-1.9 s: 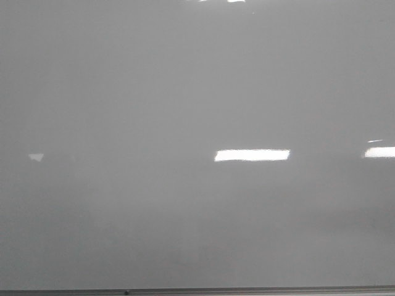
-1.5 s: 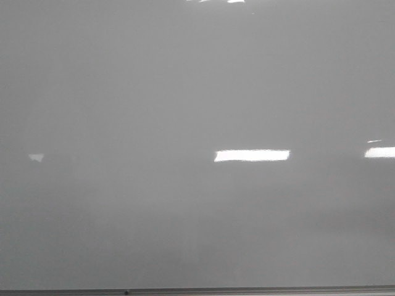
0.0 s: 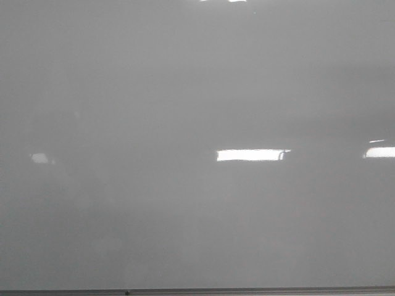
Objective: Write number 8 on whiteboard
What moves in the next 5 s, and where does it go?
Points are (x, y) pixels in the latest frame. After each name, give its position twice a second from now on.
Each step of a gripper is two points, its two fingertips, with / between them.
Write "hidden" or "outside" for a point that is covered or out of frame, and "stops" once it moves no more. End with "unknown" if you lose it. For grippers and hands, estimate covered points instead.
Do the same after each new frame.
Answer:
black whiteboard marker with red attachment: hidden hidden hidden hidden hidden hidden (48, 64) (105, 73) (142, 76) (149, 70) (158, 67)
robot's left gripper: outside outside outside outside outside outside (15, 98)/(22, 99) (119, 98)/(118, 105) (140, 97)/(139, 105) (151, 90)/(151, 97) (151, 87)/(150, 95)
robot's right gripper: outside outside outside outside outside outside outside outside (171, 42)/(198, 34) (144, 72)/(166, 61) (151, 72)/(161, 67)

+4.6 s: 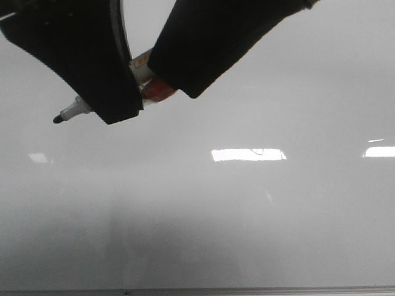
black whiteboard marker with red attachment: (151, 66) (169, 68) (202, 65) (212, 56) (193, 59) (187, 107) (192, 153) (184, 113) (176, 73) (134, 60) (67, 65)
robot's left gripper: (152, 87)/(151, 94) (151, 87)/(151, 95) (90, 54)/(99, 64) outside outside outside outside outside outside outside (54, 60)/(45, 91)
robot's right gripper: (145, 72)/(165, 63) (151, 72)/(161, 67) (239, 65)/(246, 64) (220, 56)/(232, 58) (196, 61)/(208, 62) (195, 109)/(206, 108) (197, 158)/(208, 156) (181, 114)/(193, 113) (194, 56)/(206, 57) (169, 40)/(177, 35) (75, 75)/(80, 62)

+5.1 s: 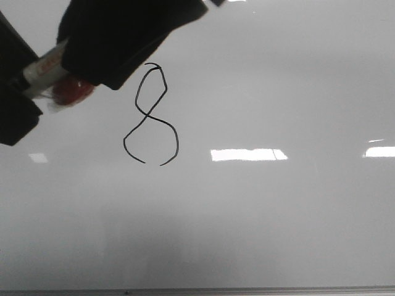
black whiteboard marker with red attachment: (52, 67) (63, 79) (73, 92) (79, 100) hidden hidden hidden hidden hidden hidden hidden
robot's left gripper: (63, 70)/(53, 102) (67, 76)/(63, 91) (67, 80)/(65, 88) (66, 121)/(71, 123) outside outside/(8, 122) (2, 126)/(16, 125) outside/(23, 122) outside outside outside
robot's right gripper: (57, 70)/(64, 57) (60, 68)/(65, 53) (52, 72)/(67, 47) outside outside outside outside stops

